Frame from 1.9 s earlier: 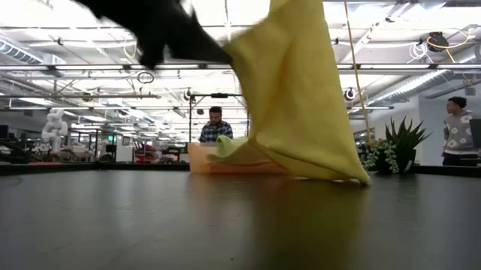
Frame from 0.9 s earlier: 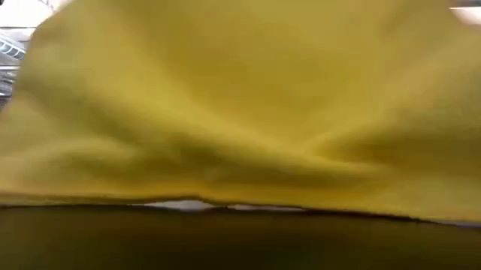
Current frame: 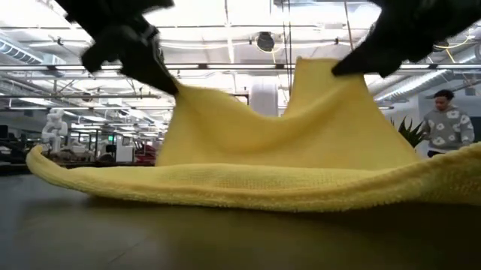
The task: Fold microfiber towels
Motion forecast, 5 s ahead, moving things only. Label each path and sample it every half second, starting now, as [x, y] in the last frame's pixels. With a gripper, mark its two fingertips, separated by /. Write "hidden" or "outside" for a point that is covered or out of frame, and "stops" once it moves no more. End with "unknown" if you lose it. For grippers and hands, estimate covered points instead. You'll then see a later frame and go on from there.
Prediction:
yellow microfiber towel: [278, 154] [308, 154] [308, 157] [308, 160] [308, 161] [304, 164] [301, 165] [299, 166] [297, 168] stops
left gripper: [177, 94]/[178, 89] [201, 118]/[203, 114] [179, 126]/[181, 122] [158, 135]/[159, 130] [160, 125]/[160, 120] [180, 114]/[179, 110] [188, 115]/[186, 110] [192, 117]/[190, 113] [191, 120]/[190, 115] stops
right gripper: [332, 73]/[334, 68] [335, 73]/[337, 70] [354, 89]/[356, 84] [372, 104]/[375, 99] [376, 104]/[378, 100] [368, 102]/[364, 97] [344, 130]/[339, 125] [361, 107]/[349, 103] [372, 133]/[357, 130] [365, 131]/[355, 125] [388, 167]/[367, 158]

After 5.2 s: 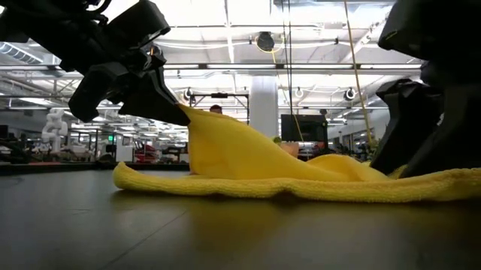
yellow microfiber towel: [293, 170] [301, 167] [308, 156] [306, 155] [307, 152] [313, 149] [316, 149] [319, 153] [328, 161] [328, 171] [319, 180]
left gripper: [189, 123]/[188, 119] [188, 125]/[186, 120] [193, 122]/[192, 118] [209, 122]/[208, 118] [219, 121]/[219, 118] [214, 120]/[214, 116] [194, 123]/[193, 118] [162, 136]/[162, 131] [138, 145]/[145, 139] [153, 115]/[163, 109] [184, 91]/[188, 83]
right gripper: [397, 181]/[371, 171] [365, 153]/[366, 140] [359, 97]/[362, 91] [357, 95]/[359, 91] [357, 83]/[359, 79] [366, 64]/[369, 61] [389, 66]/[391, 62] [417, 77]/[420, 72] [434, 86]/[437, 81] outside outside

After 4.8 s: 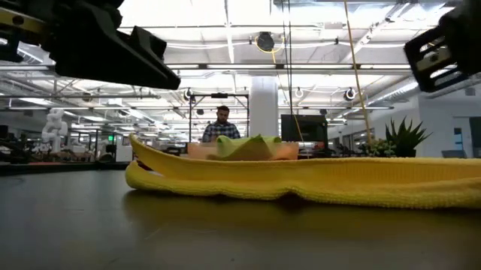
yellow microfiber towel: [319, 180] [319, 180] [319, 180] [319, 180] [319, 180] [319, 180] [319, 180] [321, 180] [329, 180] [330, 182] [325, 184]
left gripper: [176, 88]/[180, 80] [197, 95]/[201, 87] [219, 102]/[223, 94] [232, 92]/[235, 84] [239, 96]/[241, 89] [243, 112]/[245, 105] [245, 122]/[247, 115] [246, 122]/[248, 114] [237, 133]/[242, 125] [188, 181]/[204, 172] [167, 188]/[184, 180]
right gripper: outside outside [349, 129]/[345, 122] [350, 134]/[346, 127] [349, 135]/[348, 125] [346, 135]/[349, 119] [361, 142]/[364, 125] [419, 165]/[410, 157] [431, 172]/[420, 164] [387, 168]/[377, 159] [378, 169]/[368, 158]

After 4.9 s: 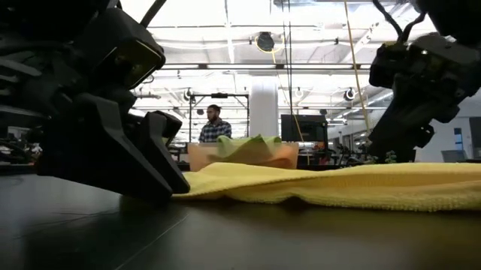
yellow microfiber towel: [327, 184] [316, 184] [316, 184] [316, 184] [316, 184] [306, 177] [297, 169] [289, 164] [288, 164] [288, 164] [289, 156]
left gripper: [170, 197]/[189, 190] [154, 150]/[167, 143] [135, 106]/[141, 100] [138, 104]/[144, 97] [141, 101]/[147, 94] [154, 121]/[159, 115] [167, 140]/[172, 135] [173, 158]/[179, 153] [150, 165]/[162, 159] [159, 170]/[163, 167] [168, 167]/[172, 164]
right gripper: [377, 169]/[367, 159] [382, 169]/[371, 156] [307, 117]/[306, 104] [276, 144]/[271, 135] [244, 171]/[235, 167] [243, 146]/[238, 142] [242, 122]/[241, 117] [240, 101]/[242, 97] [238, 97]/[240, 93] [238, 97]/[240, 93] [241, 79]/[243, 75]

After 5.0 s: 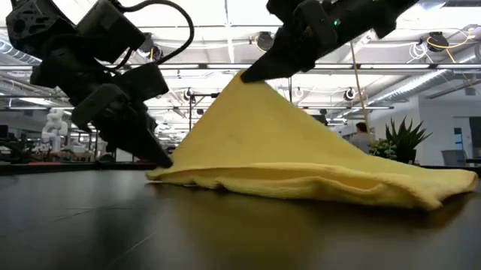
yellow microfiber towel: [289, 156] [277, 148] [248, 139] [243, 143] [245, 151] [257, 162] [263, 167] [263, 168] [264, 170] [264, 171] [257, 164]
left gripper: [168, 167]/[172, 164] [175, 137]/[178, 133] [187, 98]/[190, 94] [182, 101]/[185, 97] [181, 118]/[185, 114] [184, 123]/[189, 118] [197, 113]/[203, 107] [209, 115]/[215, 110] [210, 141]/[216, 137] [210, 167]/[218, 164] [206, 159]/[210, 156]
right gripper: [241, 79]/[243, 75] [252, 62]/[254, 58] [265, 65]/[267, 62] [272, 85]/[275, 81] [284, 110]/[286, 106] [299, 126]/[300, 122] [301, 126]/[301, 121] [301, 128]/[298, 123] [308, 143]/[303, 137] [316, 158]/[309, 151] [300, 143]/[301, 139]

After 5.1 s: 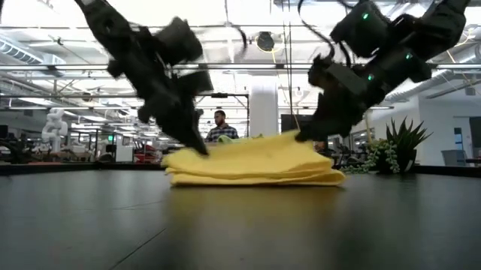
yellow microfiber towel: [256, 163] [250, 121] [237, 124] [239, 137] [240, 143] stops
left gripper: [204, 156]/[208, 153] [215, 94]/[217, 92] [209, 103]/[211, 101] [199, 133]/[209, 124] [206, 129]/[214, 122] [204, 98]/[208, 96] [166, 62]/[167, 58] [128, 51]/[128, 47] [126, 74]/[127, 70] [127, 79]/[128, 75] [127, 79]/[128, 75]
right gripper: [295, 139]/[298, 135] [283, 91]/[285, 88] [268, 113]/[271, 110] [279, 135]/[273, 126] [284, 132]/[279, 125] [291, 90]/[288, 87] [329, 61]/[328, 58] [351, 72]/[351, 68] [365, 69]/[365, 65] [365, 72]/[365, 68] [363, 73]/[363, 69]

